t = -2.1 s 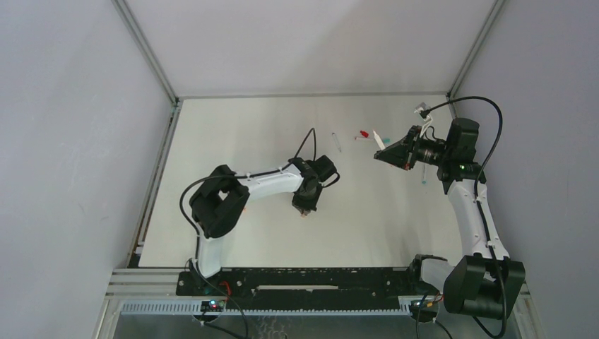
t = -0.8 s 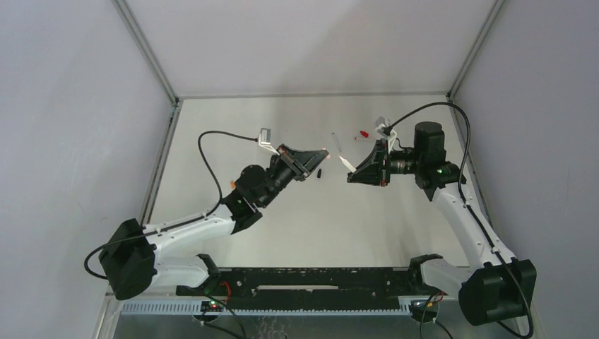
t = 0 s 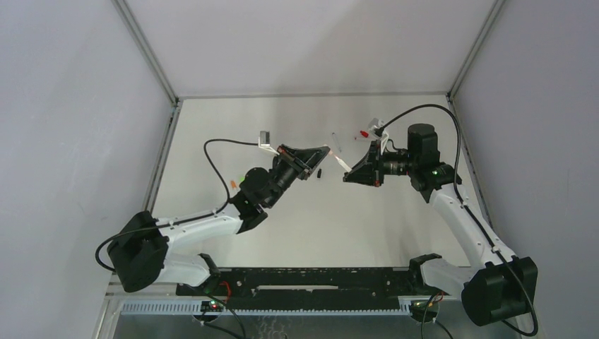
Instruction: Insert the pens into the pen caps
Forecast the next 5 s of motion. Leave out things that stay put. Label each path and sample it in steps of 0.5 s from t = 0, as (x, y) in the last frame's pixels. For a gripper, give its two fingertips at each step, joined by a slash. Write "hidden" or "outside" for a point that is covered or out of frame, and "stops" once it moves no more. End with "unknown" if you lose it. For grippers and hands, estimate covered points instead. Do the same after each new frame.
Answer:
white highlighter pen with peach tip: (346, 167) (346, 167) (346, 167) (346, 167) (346, 167) (346, 167) (346, 167) (349, 166) (355, 164) (358, 162) (360, 163)
peach pen cap: (329, 152) (331, 152) (331, 152) (329, 151) (330, 151) (332, 153) (334, 154) (339, 153) (344, 151) stops
robot's left gripper: (328, 149)/(328, 149) (329, 150)/(329, 150) (329, 149)/(329, 149) (326, 147)/(326, 147) (327, 148)/(327, 148) (329, 150)/(329, 150) (332, 152)/(332, 152) (337, 152)/(337, 152) (345, 149)/(345, 149) (346, 152)/(348, 152) (351, 164)/(354, 164)
robot's right gripper: (344, 177)/(345, 176) (344, 176)/(345, 175) (344, 176)/(345, 175) (344, 177)/(344, 176) (344, 177)/(344, 176) (344, 177)/(344, 176) (343, 176)/(344, 175) (344, 175)/(345, 174) (351, 173)/(351, 172) (354, 174)/(354, 173) (355, 171)/(355, 170)

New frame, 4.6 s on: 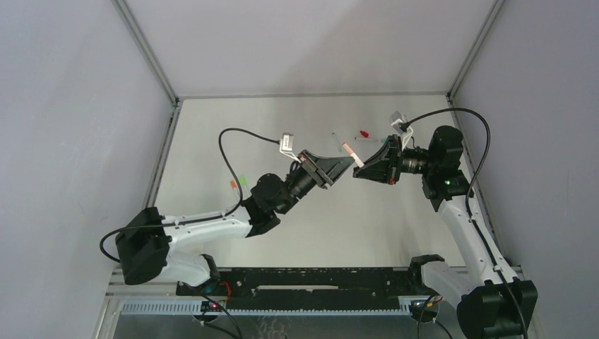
white highlighter pen with peach tip: (359, 162) (360, 163) (359, 168) (357, 172) (357, 173) (357, 168) (360, 160) (364, 156) (360, 167) (357, 174) (354, 177)
robot's left gripper: (350, 158)/(352, 158) (347, 165)/(352, 166) (322, 154)/(331, 168) (344, 150)/(350, 158) (351, 155)/(351, 156) (352, 151)/(352, 151) (355, 144)/(356, 144) (365, 134)/(365, 134) (364, 152)/(365, 152) (356, 158)/(357, 158) (344, 175)/(352, 181)
robot's right gripper: (354, 172)/(354, 171) (355, 172)/(355, 170) (356, 178)/(355, 177) (352, 183)/(352, 182) (352, 184)/(352, 182) (351, 178)/(351, 176) (352, 170)/(352, 169) (353, 160)/(354, 159) (353, 178)/(353, 178) (351, 186)/(350, 184) (347, 183)/(347, 182)

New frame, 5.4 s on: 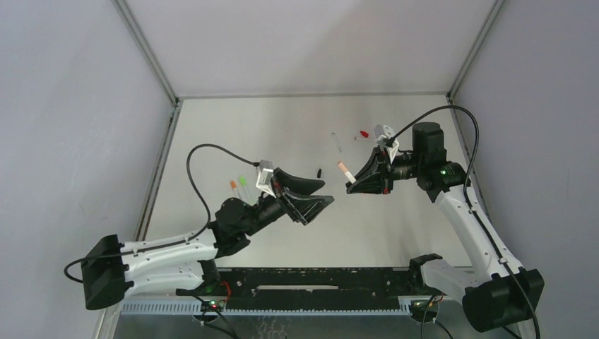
white highlighter pen with peach tip: (352, 180) (351, 180) (351, 181) (348, 182) (331, 187) (307, 194) (286, 199) (269, 199) (261, 195) (252, 194) (246, 197)
peach pen cap: (342, 167) (342, 167) (342, 168) (339, 168) (322, 173) (301, 178) (282, 184) (264, 184) (255, 182) hidden hidden
robot's left gripper: (324, 183)/(332, 197) (339, 178)/(344, 190) (351, 177)/(352, 180) (351, 176)/(351, 176) (331, 183)/(331, 183) (306, 187)/(306, 187) (284, 196)/(284, 196) (268, 193)/(268, 193) (260, 190)/(260, 190) (250, 187)/(250, 187) (241, 189)/(241, 189)
robot's right gripper: (347, 187)/(347, 186) (347, 190)/(347, 188) (347, 190)/(347, 188) (348, 193)/(346, 185) (351, 195)/(349, 177) stops

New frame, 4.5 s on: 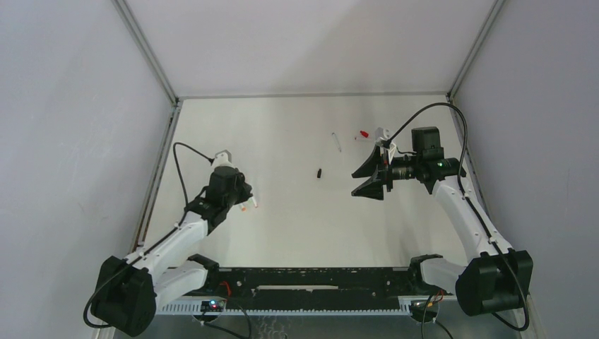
robot's left gripper: (249, 187)/(249, 187) (240, 190)/(240, 190) (238, 192)/(238, 192) (239, 188)/(240, 187) (237, 191)/(242, 188) (247, 165)/(258, 162) (253, 144)/(267, 147) (234, 155)/(257, 163) (219, 157)/(245, 162) (210, 156)/(237, 158) (210, 156)/(236, 158)
robot's right gripper: (353, 192)/(353, 175) (353, 192)/(353, 175) (353, 192)/(353, 175) (353, 192)/(353, 175) (354, 190)/(355, 173) (364, 182)/(368, 166) (378, 175)/(386, 160) (378, 171)/(388, 156) (354, 154)/(364, 142) (335, 143)/(346, 138) (335, 138)/(342, 136)

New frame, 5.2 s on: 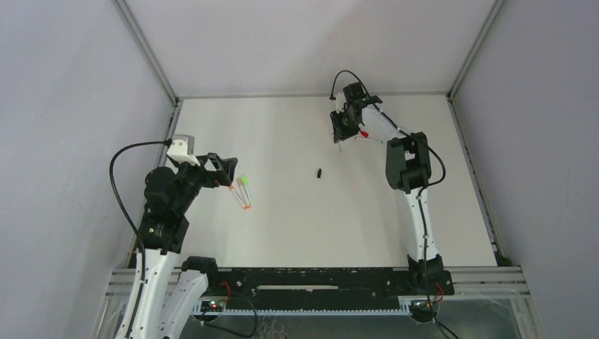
thin white pen with black tip: (337, 142) (337, 143) (336, 143) (337, 152) (339, 158) (342, 162) (345, 165) (344, 165) (341, 168) (334, 176) (331, 196)
robot's left gripper: (209, 156)/(236, 158) (209, 156)/(236, 158) (209, 156)/(236, 158) (214, 154)/(239, 157) (251, 161)/(266, 167) (299, 173)/(307, 185) (332, 171)/(340, 177) (344, 170)/(349, 174) (350, 174)/(350, 174) (338, 185)/(338, 185) (322, 214)/(322, 214)
robot's right gripper: (335, 140)/(342, 139) (333, 142)/(338, 140) (334, 142)/(337, 141) (332, 146)/(333, 146) (341, 147)/(341, 147) (350, 161)/(350, 161) (345, 166)/(345, 165) (344, 166)/(344, 166) (343, 167)/(343, 166) (345, 174)/(346, 166) (350, 205)/(346, 186)

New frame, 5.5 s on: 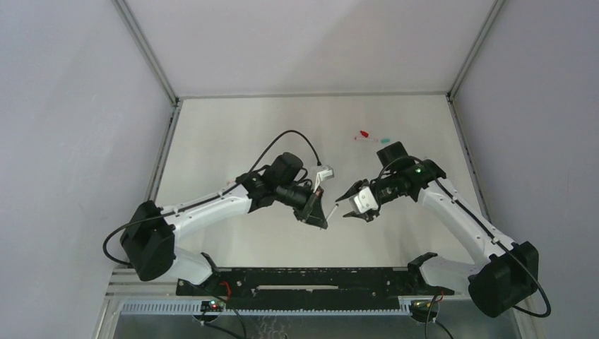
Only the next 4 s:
thin white pen with black tip: (328, 217) (328, 221) (329, 224) (331, 207) (332, 188) (331, 184) stops
robot's left gripper: (327, 226)/(327, 226) (327, 230)/(327, 230) (325, 227)/(327, 230) (310, 194)/(319, 207) (305, 178)/(313, 191) (323, 178)/(325, 182) (328, 177)/(328, 177) (335, 179)/(335, 179) (333, 177)/(334, 178)
robot's right gripper: (343, 216)/(336, 201) (338, 221)/(332, 213) (335, 219)/(335, 219) (343, 206)/(343, 206) (339, 191)/(339, 191) (338, 188)/(338, 188) (338, 189)/(338, 187) (335, 191)/(334, 187) (334, 190)/(334, 190)

